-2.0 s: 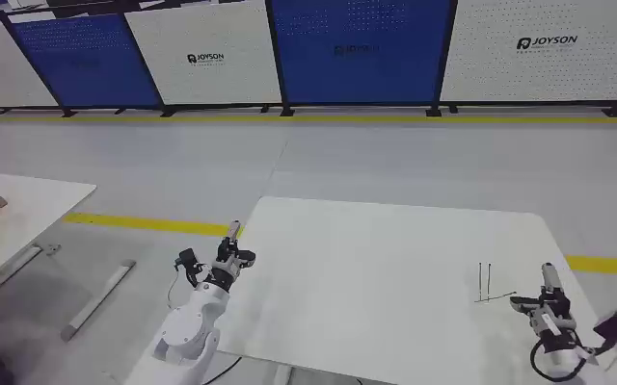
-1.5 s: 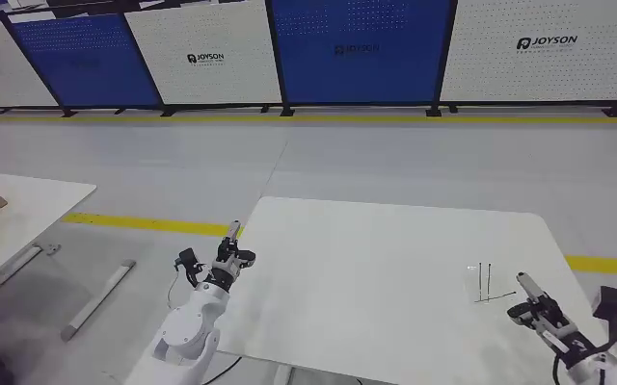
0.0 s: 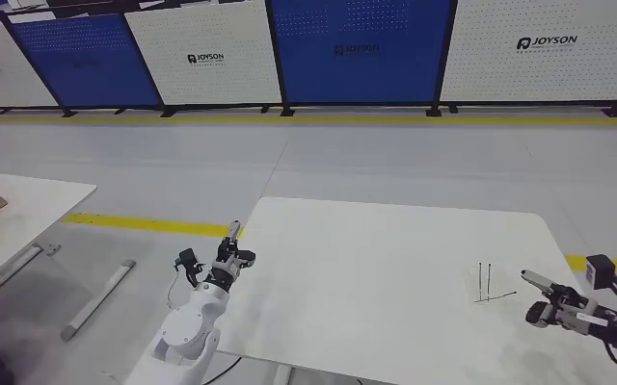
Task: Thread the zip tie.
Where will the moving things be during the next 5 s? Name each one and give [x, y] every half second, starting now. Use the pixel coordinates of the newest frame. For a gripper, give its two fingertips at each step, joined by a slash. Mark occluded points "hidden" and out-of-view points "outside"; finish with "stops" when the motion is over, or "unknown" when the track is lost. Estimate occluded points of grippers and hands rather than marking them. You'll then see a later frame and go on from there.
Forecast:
robot's right gripper: [524, 272]/[528, 311] [498, 265]/[519, 300] [496, 263]/[519, 299] [489, 251]/[518, 288] [478, 252]/[511, 288] [496, 264]/[535, 290] [492, 269]/[532, 297] [491, 277]/[529, 302] [497, 276]/[533, 302] [505, 287]/[523, 302] [506, 287]/[521, 300]

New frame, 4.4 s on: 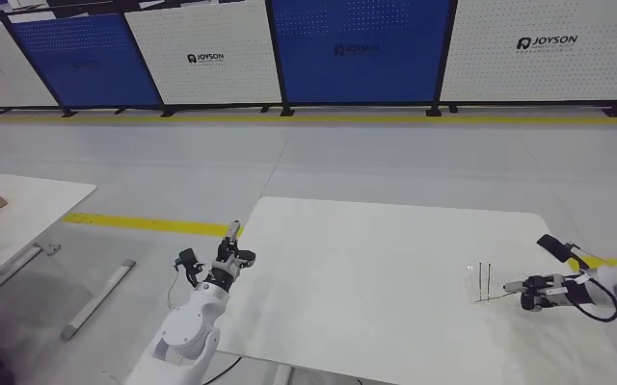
black zip tie: [496, 297] [496, 297] [496, 297] [496, 295] [501, 289] [508, 285] [498, 274] [479, 269] [449, 274] [406, 279] [391, 272]
robot's right gripper: [503, 286]/[523, 302] [507, 287]/[523, 301] [504, 287]/[519, 299] [509, 292]/[510, 292] [516, 286]/[517, 287] [525, 282]/[525, 282] [520, 279]/[520, 279] [486, 267]/[486, 267] [483, 267]/[483, 267] [416, 273]/[416, 273] [412, 271]/[412, 271]

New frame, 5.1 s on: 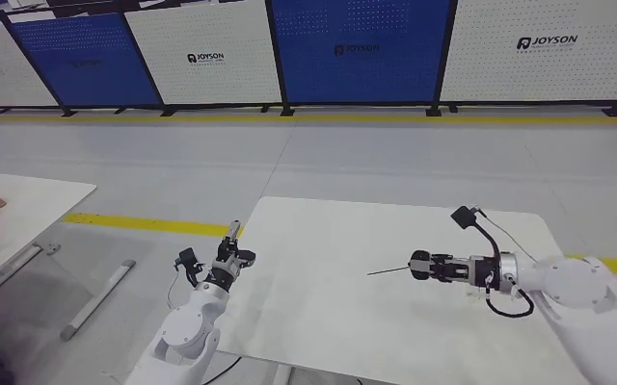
black zip tie: [389, 270] [387, 261] [387, 261] [385, 260] [379, 262] [379, 266] [378, 271] [377, 271] [373, 275] [369, 278] [369, 278]
robot's left gripper: [248, 252]/[236, 219] [248, 252]/[236, 219] [277, 257]/[269, 219] [289, 265]/[284, 224] [320, 291]/[309, 241] [317, 281]/[304, 231] [329, 292]/[319, 238] [341, 302]/[329, 245] [346, 299]/[332, 241] [354, 307]/[341, 247] [362, 298]/[351, 251]
robot's right gripper: [407, 265]/[407, 265] [399, 256]/[400, 256] [399, 256]/[400, 256] [400, 256]/[401, 256] [387, 261]/[387, 261] [386, 261]/[386, 260] [381, 270]/[381, 270] [381, 270]/[381, 269] [376, 277]/[376, 276] [370, 278]/[371, 277] [370, 278]/[371, 277]

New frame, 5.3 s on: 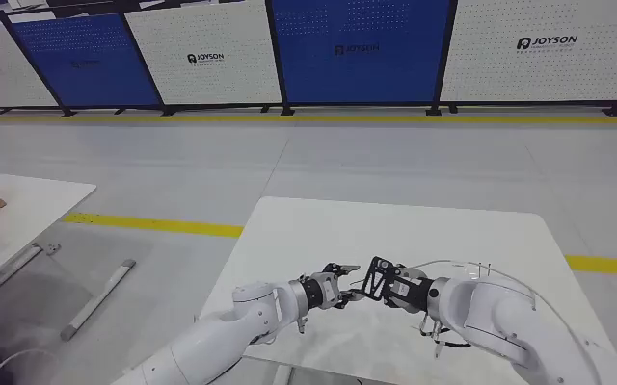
black zip tie: [369, 278] [369, 279] [362, 275] [354, 270] [351, 270] [349, 267] [350, 266] [352, 267] stops
robot's left gripper: [364, 291]/[358, 263] [364, 279]/[364, 279] [365, 281]/[365, 281] [353, 265]/[353, 265] [351, 265]/[351, 265] [347, 261]/[347, 260] [348, 259]/[348, 259] [349, 260]/[349, 260] [350, 261]/[350, 261] [353, 262]/[353, 261] [358, 266]/[358, 265]
robot's right gripper: [370, 278]/[371, 277] [370, 278]/[371, 277] [368, 279]/[369, 278] [372, 296]/[402, 251] [378, 293]/[405, 262] [389, 281]/[403, 269] [386, 282]/[390, 286] [387, 270]/[386, 285] [387, 269]/[385, 284] [379, 273]/[381, 291] [376, 273]/[379, 292]

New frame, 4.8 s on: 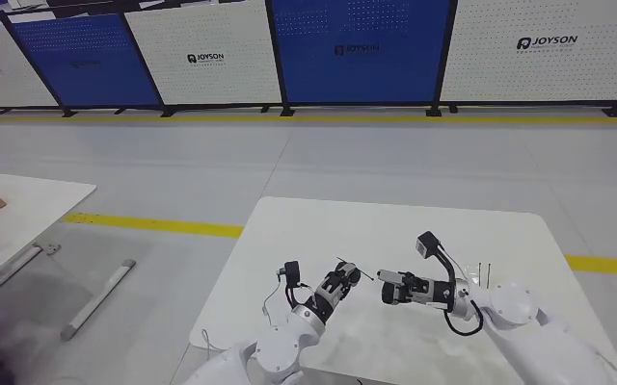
black zip tie: [355, 269] [359, 269] [358, 269] [359, 270] [360, 280] stops
robot's left gripper: [354, 262]/[354, 262] [358, 264]/[358, 264] [357, 264]/[357, 264] [353, 276]/[358, 255] [338, 291]/[353, 267] [342, 296]/[355, 271] [351, 294]/[360, 267] [352, 291]/[362, 264] [359, 288]/[364, 266] [365, 278]/[365, 277] [363, 285]/[367, 272]
robot's right gripper: [379, 273]/[381, 291] [373, 272]/[375, 288] [368, 280]/[368, 280] [369, 280]/[369, 280] [370, 288]/[370, 289] stops

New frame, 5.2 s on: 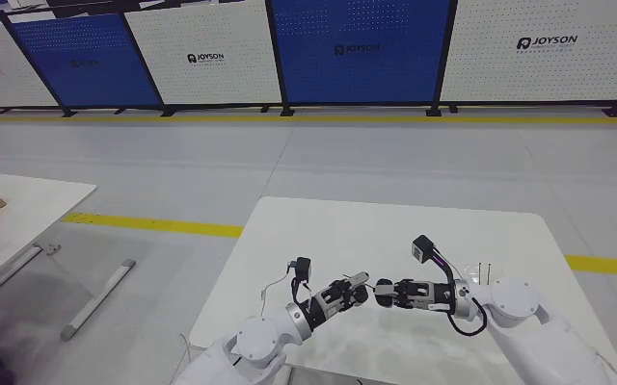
black zip tie: [362, 282] [362, 281] [362, 283] [356, 282] [350, 267] [337, 257] [330, 247] [332, 253] [340, 268] [342, 271] [339, 262]
robot's left gripper: [363, 286]/[367, 272] [366, 278]/[366, 278] [366, 281]/[366, 280] [359, 279]/[360, 279] [357, 268]/[357, 267] [338, 251]/[338, 251] [332, 239]/[332, 238] [344, 248]/[343, 248] [349, 275]/[349, 275] [351, 273]/[351, 273] [342, 260]/[342, 260]
robot's right gripper: [372, 290]/[372, 291] [372, 290]/[372, 291] [376, 283]/[376, 291] [403, 275]/[395, 294] stops

